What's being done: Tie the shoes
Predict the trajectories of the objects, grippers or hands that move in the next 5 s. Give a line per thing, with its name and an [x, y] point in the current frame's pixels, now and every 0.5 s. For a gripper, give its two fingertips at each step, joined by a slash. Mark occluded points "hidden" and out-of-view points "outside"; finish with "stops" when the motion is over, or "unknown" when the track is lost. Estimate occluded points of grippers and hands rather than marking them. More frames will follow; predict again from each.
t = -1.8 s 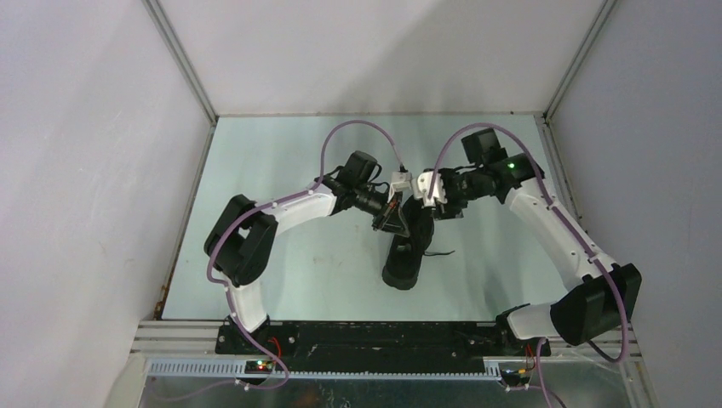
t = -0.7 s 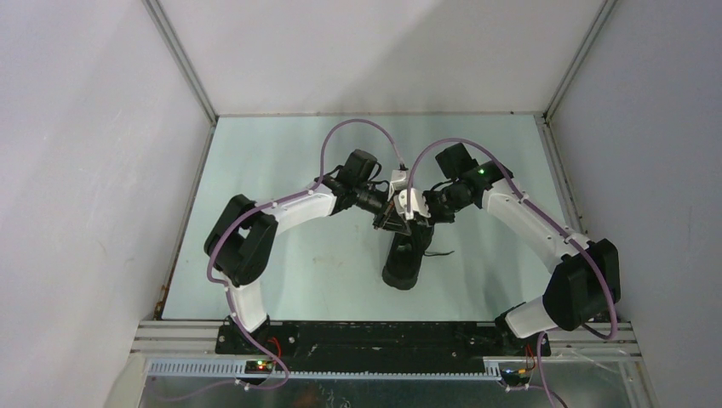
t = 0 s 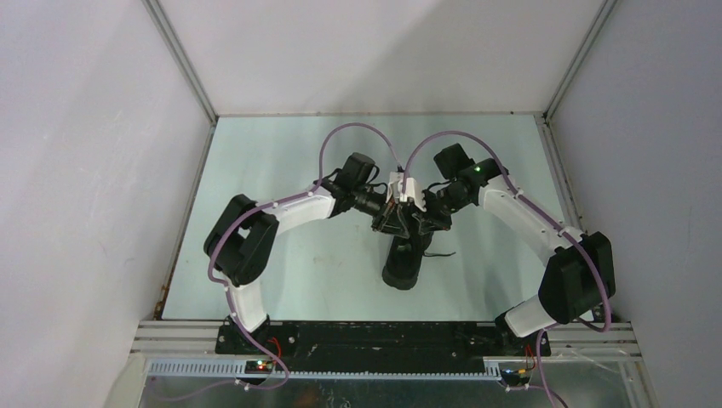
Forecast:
robot's left gripper: [410, 235]/[410, 235] [411, 229]/[411, 237] [413, 223]/[415, 232] [413, 226]/[413, 228] [410, 228]/[410, 228] [409, 231]/[409, 231] [406, 233]/[406, 233] [405, 231]/[405, 231] [405, 222]/[405, 222] stops
robot's right gripper: [419, 231]/[419, 231] [418, 230]/[418, 230] [419, 227]/[419, 227] [419, 227]/[419, 227] [425, 222]/[425, 215] [419, 206]/[422, 200] [408, 212]/[409, 207] [407, 218]/[407, 214] [405, 223]/[405, 218] stops

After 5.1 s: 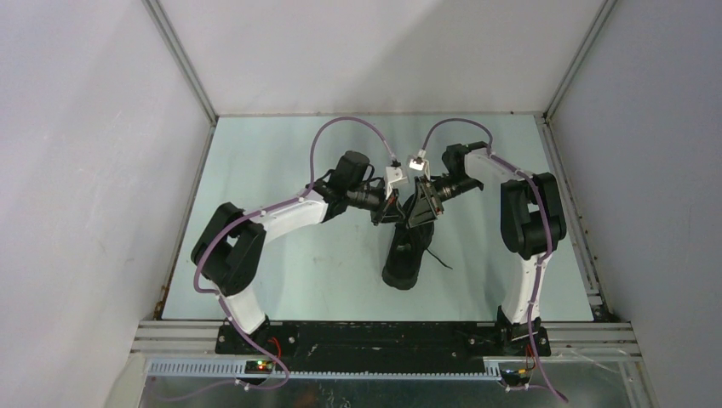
robot's left gripper: [408, 220]/[408, 220] [407, 220]/[407, 220] [404, 214]/[407, 226] [408, 186]/[407, 205] [433, 222]/[422, 238] [437, 223]/[429, 233] [428, 226]/[428, 226] [404, 216]/[404, 216] [382, 228]/[382, 228] [380, 222]/[380, 222] [377, 218]/[377, 218]
robot's right gripper: [406, 226]/[404, 222] [407, 221]/[407, 221] [410, 216]/[410, 216] [410, 217]/[410, 217] [410, 217]/[410, 217] [410, 217]/[410, 217] [411, 217]/[411, 217] [422, 215]/[422, 215] [432, 225]/[432, 225] [443, 228]/[443, 228] [449, 227]/[449, 227]

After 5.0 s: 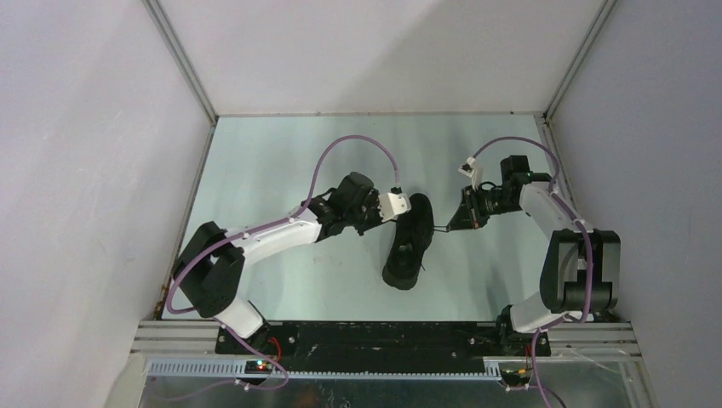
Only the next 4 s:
robot's left gripper: [377, 217]/[377, 217] [357, 229]/[357, 229] [371, 226]/[371, 226] [382, 228]/[382, 228] [383, 229]/[383, 229] [378, 227]/[378, 227] [368, 227]/[368, 227] [368, 231]/[368, 231] [365, 216]/[371, 226]
robot's right gripper: [448, 227]/[448, 227] [458, 229]/[458, 229] [435, 226]/[440, 223] [419, 218]/[428, 222] [414, 225]/[419, 227] [442, 208]/[442, 208] [447, 220]/[447, 220] [446, 220]/[446, 220] [449, 213]/[458, 214]

